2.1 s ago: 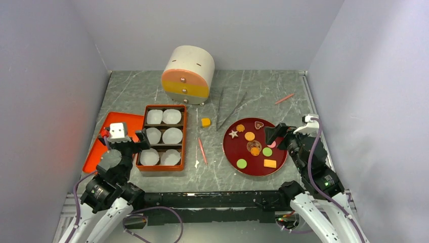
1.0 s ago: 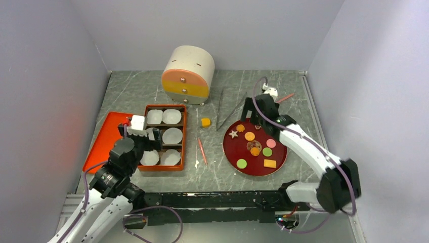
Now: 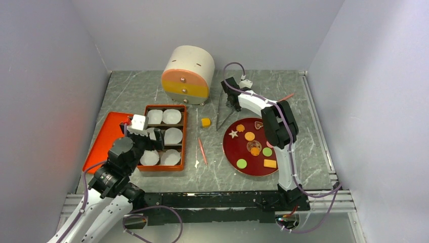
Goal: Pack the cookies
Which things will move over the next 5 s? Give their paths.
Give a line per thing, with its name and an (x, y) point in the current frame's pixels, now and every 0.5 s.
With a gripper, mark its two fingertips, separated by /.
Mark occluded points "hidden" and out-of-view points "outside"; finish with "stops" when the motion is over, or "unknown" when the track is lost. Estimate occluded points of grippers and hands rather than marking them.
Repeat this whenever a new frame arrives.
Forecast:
metal tongs: (227, 109) (229, 109) (233, 109) (223, 106) (213, 103) (204, 99) (197, 99) (195, 99) (194, 101) (193, 103) (191, 105)
robot's left gripper: (144, 126)/(164, 130) (145, 126)/(166, 130) (150, 122)/(170, 125) (171, 118)/(186, 120) (188, 113)/(196, 113) (195, 111)/(201, 109) (198, 110)/(202, 108) (201, 109)/(204, 108) (201, 110)/(204, 109) (199, 113)/(201, 112) (196, 112)/(198, 112)
robot's right gripper: (233, 107)/(237, 108) (239, 109)/(240, 110) (240, 103)/(241, 104) (230, 107)/(230, 107) (218, 102)/(218, 102) (203, 97)/(203, 97) (193, 97)/(194, 97) (191, 97)/(191, 97) (191, 98)/(191, 98) (190, 100)/(190, 101) (193, 102)/(193, 102)

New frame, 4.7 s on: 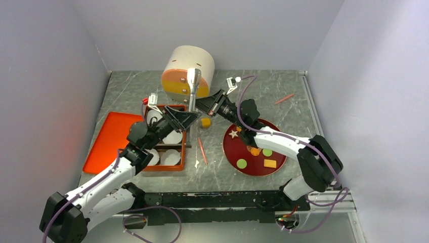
metal tongs: (192, 104) (190, 105) (186, 109) (183, 113) (185, 116) (188, 120) (193, 125) (203, 132) (210, 136) (214, 136) (216, 135)
round dark red cookie plate: (255, 147) (255, 147) (255, 147) (255, 147) (255, 147) (254, 147) (251, 145) (240, 139) (236, 136) stops
round orange cookie: hidden (249, 136) (249, 136) (249, 136) (249, 136) (249, 136) (246, 134) (236, 129) (232, 126) stops
round green cookie: (241, 164) (241, 164) (241, 164) (241, 164) (241, 164) (241, 163) (237, 161) (226, 154) (221, 151) stops
round green cookie: (267, 152) (267, 152) (267, 152) (267, 152) (267, 151) (266, 151) (263, 149) (252, 144) (247, 142) stops
robot's left gripper: (198, 113)/(200, 113) (194, 113)/(197, 113) (188, 111)/(194, 112) (180, 118)/(187, 121) (180, 122)/(186, 126) (185, 125)/(190, 129) (188, 128)/(194, 133) (197, 136)/(204, 142) (203, 137)/(211, 144) (208, 136)/(215, 142) (210, 136)/(216, 142)
robot's right gripper: (190, 101)/(190, 101) (196, 104)/(198, 105) (210, 107)/(216, 107) (231, 113)/(245, 117) (270, 124)/(287, 137) (279, 148)/(293, 163) (267, 145)/(280, 159) (250, 142)/(263, 154) (257, 130)/(271, 142) (262, 128)/(276, 140) (263, 129)/(277, 141)

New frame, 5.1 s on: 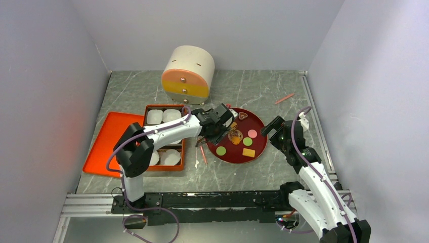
metal tongs: (216, 135) (217, 133) (218, 132) (204, 127) (180, 121) (159, 118) (153, 120) (150, 123) (149, 125) stops
round orange cookie: (232, 126) (233, 124) (235, 122) (220, 115) (194, 106) hidden hidden hidden hidden hidden hidden
robot's left gripper: (209, 135)/(216, 142) (210, 137)/(217, 143) (212, 137)/(217, 142) (204, 128)/(210, 133) (175, 127)/(181, 129) (154, 125)/(161, 126) (146, 128)/(153, 128) (143, 129)/(150, 130) (143, 132)/(150, 132) (144, 135)/(151, 136) (143, 134)/(153, 135)
robot's right gripper: (263, 129)/(277, 141) (262, 129)/(276, 141) (262, 129)/(277, 141) (262, 127)/(276, 139) (262, 125)/(277, 137) (263, 122)/(278, 133) stops

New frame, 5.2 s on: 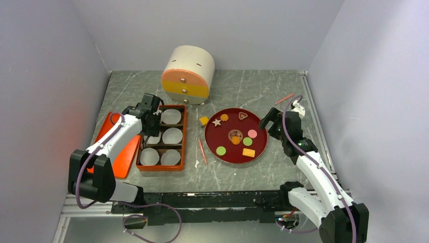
metal tongs: (151, 127) (161, 127) (179, 131) (194, 143) (207, 154) (209, 156) (210, 157) (212, 156) (201, 143) (180, 126) (165, 122)
robot's left gripper: (143, 134)/(153, 135) (150, 125)/(158, 126) (176, 134)/(184, 138) (190, 147)/(196, 153) (196, 153)/(203, 161) (198, 155)/(206, 164) (198, 157)/(205, 166) (200, 158)/(205, 165) (200, 151)/(205, 157) (172, 130)/(178, 132) (158, 128)/(164, 129)

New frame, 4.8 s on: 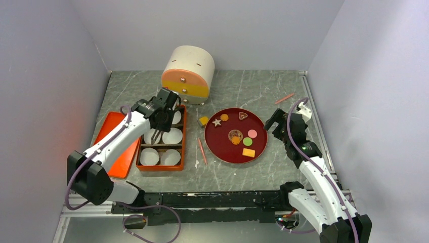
metal tongs: (165, 122) (166, 123) (168, 126) (182, 130) (196, 134) (213, 141) (227, 148) (230, 151) (231, 152) (230, 152) (224, 145)
robot's left gripper: (159, 127)/(165, 129) (159, 130)/(166, 131) (157, 130)/(167, 133) (161, 128)/(170, 131) (186, 132)/(195, 137) (211, 143)/(219, 152) (222, 148)/(229, 157) (224, 150)/(230, 157) (225, 151)/(230, 159) (224, 152)/(228, 157) (219, 142)/(223, 147)

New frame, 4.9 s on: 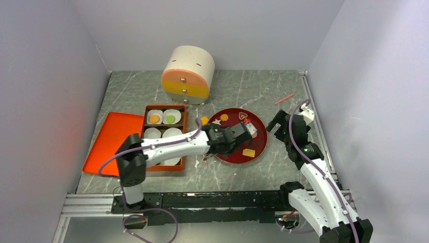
metal tongs: (227, 146) (194, 138) (179, 143) (165, 148) (165, 149) (166, 145) (176, 134) (213, 133) (235, 141) stops
robot's left gripper: (221, 144)/(226, 149) (188, 137)/(194, 141) (166, 144)/(173, 146) (159, 152)/(166, 154) (159, 154)/(166, 156) (159, 151)/(169, 153) (170, 138)/(179, 140) (205, 136)/(213, 141) (228, 139)/(235, 147) (230, 142)/(236, 149) (231, 141)/(236, 149)
robot's right gripper: (270, 123)/(288, 133) (270, 122)/(287, 132) (268, 121)/(286, 131) (267, 121)/(284, 129) (265, 120)/(283, 128) (265, 119)/(283, 128) (266, 119)/(284, 127) (269, 118)/(287, 127) (275, 121)/(294, 131) (280, 121)/(298, 131) (279, 121)/(299, 131)

